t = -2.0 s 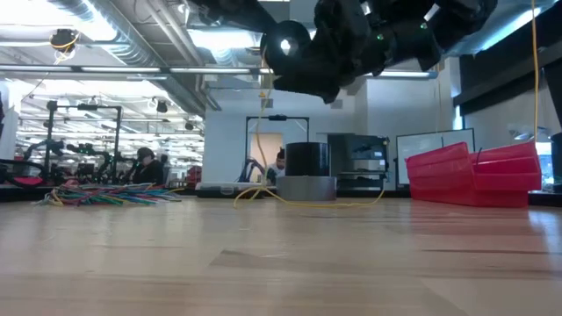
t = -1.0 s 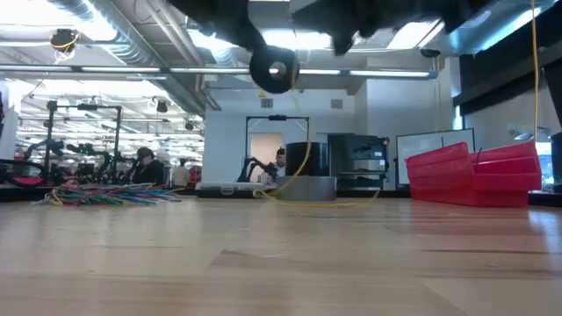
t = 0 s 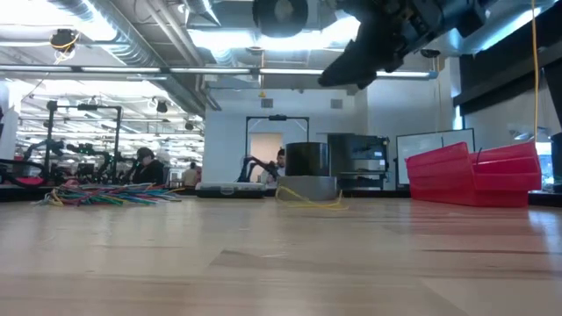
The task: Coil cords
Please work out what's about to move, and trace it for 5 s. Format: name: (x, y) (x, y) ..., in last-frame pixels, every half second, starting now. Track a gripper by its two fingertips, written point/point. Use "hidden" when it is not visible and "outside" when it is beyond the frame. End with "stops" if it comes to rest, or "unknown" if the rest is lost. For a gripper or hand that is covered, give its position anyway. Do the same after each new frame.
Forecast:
black spool: (280, 11) (284, 18) (284, 19) (277, 35) (272, 27) (271, 24) (273, 22) (275, 20) (273, 34) (265, 31) (253, 15)
yellow cord: (307, 180) (281, 168) (279, 165) (297, 170) (317, 175) (309, 182) (294, 181) (280, 177) (281, 176) (289, 179) (299, 185)
robot's left gripper: outside (273, 4)/(273, 4) (273, 4)/(273, 4) (270, 13)/(270, 13) (259, 24)/(259, 24) (263, 3)/(263, 3) (264, 3)/(264, 3) (264, 3)/(264, 3) (265, 7)/(265, 7) (251, 24)/(251, 24) outside
robot's right gripper: (325, 75)/(322, 80) (277, 54)/(279, 65) (253, 53)/(255, 60) (253, 32)/(253, 33) (329, 55)/(329, 55) (311, 87)/(307, 92) (282, 52)/(285, 63) (254, 56)/(259, 65) (256, 53)/(256, 54) (320, 43)/(320, 42) (317, 109)/(317, 109)

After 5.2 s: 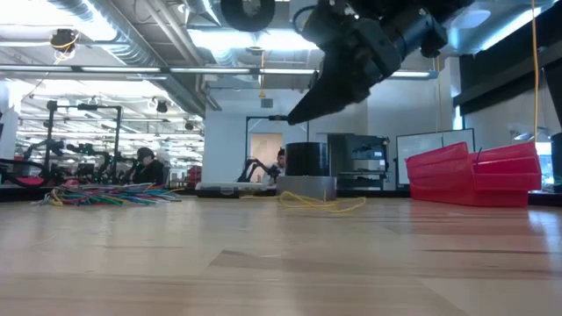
black spool: (248, 8) (253, 49) (257, 78) (260, 93) (261, 101) (263, 96) (266, 88) (265, 88) (264, 91) stops
robot's left gripper: outside (253, 27)/(253, 27) (251, 58)/(251, 58) (252, 83)/(252, 83) (254, 85)/(254, 85) (254, 84)/(254, 84) (256, 77)/(256, 77) (251, 93)/(251, 93) (249, 98)/(249, 98) (256, 77)/(256, 77) (256, 77)/(256, 77)
robot's right gripper: (291, 114)/(290, 115) (328, 118)/(321, 118) (315, 149)/(317, 148) (303, 127)/(305, 131) (290, 126)/(294, 134) (288, 128)/(289, 130) (284, 121)/(284, 121) (278, 91)/(278, 91) (321, 92)/(321, 91) (336, 142)/(336, 142) (349, 134)/(350, 131)

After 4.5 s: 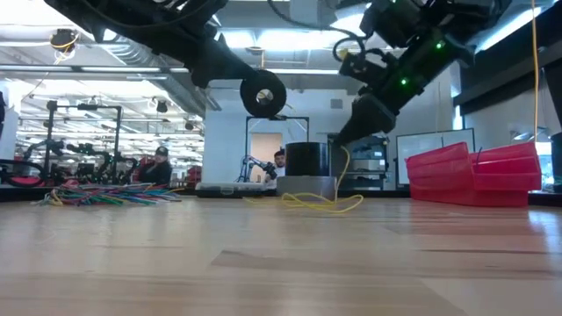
black spool: (263, 94) (264, 93) (264, 92) (266, 87) (270, 75) (269, 74) (262, 84) (253, 91) (249, 37) (260, 48) (272, 40)
yellow cord: (313, 186) (300, 186) (288, 186) (288, 185) (290, 182) (295, 181) (300, 182) (300, 180) (313, 182) (303, 189) (288, 182)
robot's left gripper: (256, 77)/(256, 77) (256, 77)/(256, 77) (257, 76)/(257, 76) (258, 74)/(258, 74) (262, 55)/(262, 55) (262, 54)/(262, 54) (254, 68)/(254, 68) (249, 73)/(249, 73) (241, 23)/(241, 23) (251, 27)/(251, 27) (254, 22)/(254, 22)
robot's right gripper: (336, 142)/(336, 142) (349, 134)/(350, 131) (303, 116)/(305, 116) (281, 125)/(285, 125) (269, 126)/(274, 128) (257, 135)/(258, 136) (262, 82)/(262, 82) (300, 35)/(300, 35) (337, 90)/(337, 90) (340, 134)/(340, 134) (305, 92)/(307, 97)

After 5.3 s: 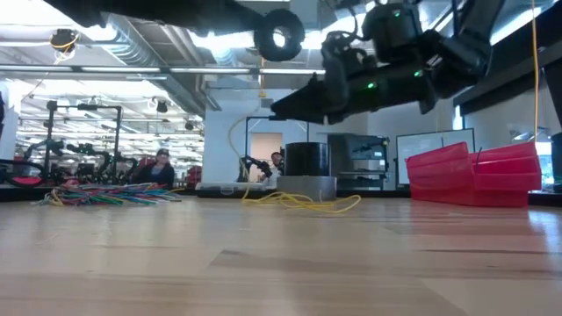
black spool: (279, 35) (280, 51) (277, 52) (279, 53) (271, 61) (261, 79) (260, 38) (256, 7) (261, 10) (265, 16) (265, 24)
yellow cord: (279, 177) (277, 178) (276, 178) (278, 179) (284, 181) (302, 183) (307, 181) (299, 181) (282, 183) (270, 180) (265, 179)
robot's left gripper: (265, 25)/(265, 25) (268, 44)/(268, 44) (262, 42)/(262, 42) (269, 36)/(269, 36) (261, 46)/(261, 46) (254, 74)/(254, 74) (249, 17)/(249, 17) outside (243, 5)/(243, 5) (251, 1)/(251, 1) (252, 12)/(252, 12)
robot's right gripper: (275, 107)/(279, 112) (262, 114)/(268, 118) (268, 109)/(272, 112) (252, 100)/(257, 105) (262, 102)/(262, 102) (295, 39)/(295, 39) (344, 86)/(344, 86) (338, 108)/(336, 108) (323, 92)/(323, 94) (285, 96)/(287, 101) (278, 92)/(282, 103)

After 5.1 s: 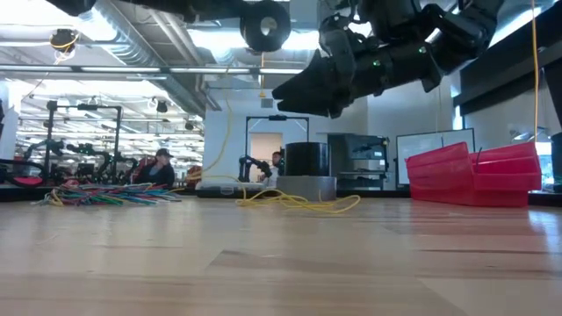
black spool: (265, 25) (278, 46) (282, 49) (283, 50) (276, 65) (273, 57) (270, 20) (261, 35) (238, 71) (232, 67) (236, 54)
yellow cord: (263, 178) (275, 180) (279, 179) (282, 180) (283, 180) (297, 182) (302, 184) (298, 184) (286, 186) stops
robot's left gripper: (252, 14)/(252, 14) (266, 29)/(266, 29) (269, 39)/(269, 39) (270, 39)/(270, 39) (267, 51)/(267, 51) (263, 49)/(263, 49) outside (247, 17)/(247, 17) (239, 70)/(239, 70) (226, 52)/(226, 52) (234, 29)/(234, 29)
robot's right gripper: (275, 94)/(280, 106) (268, 76)/(270, 89) (266, 85)/(268, 96) (265, 79)/(266, 83) (263, 44)/(263, 44) (319, 43)/(319, 44) (321, 90)/(321, 90) (273, 85)/(273, 85) (308, 25)/(300, 32) (332, 81)/(326, 82) (318, 102)/(316, 101)

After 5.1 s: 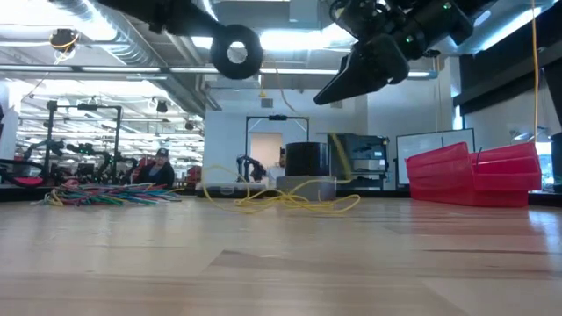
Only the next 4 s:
black spool: (236, 52) (237, 58) (237, 60) (238, 59) (236, 63) (235, 65) (239, 63) (243, 61) (247, 60)
robot's left gripper: (233, 32)/(233, 32) (230, 47)/(230, 47) (230, 46)/(230, 46) (230, 47)/(230, 47) (229, 49)/(229, 49) (229, 51)/(229, 51) (238, 11)/(238, 11) (238, 25)/(238, 25) (238, 44)/(238, 44)
robot's right gripper: (318, 101)/(316, 101) (304, 79)/(305, 81) (294, 117)/(295, 118) (282, 100)/(284, 103) (283, 79)/(282, 85) (271, 90)/(272, 91) (269, 101)/(269, 101) (256, 81)/(256, 81) (303, 103)/(301, 105)

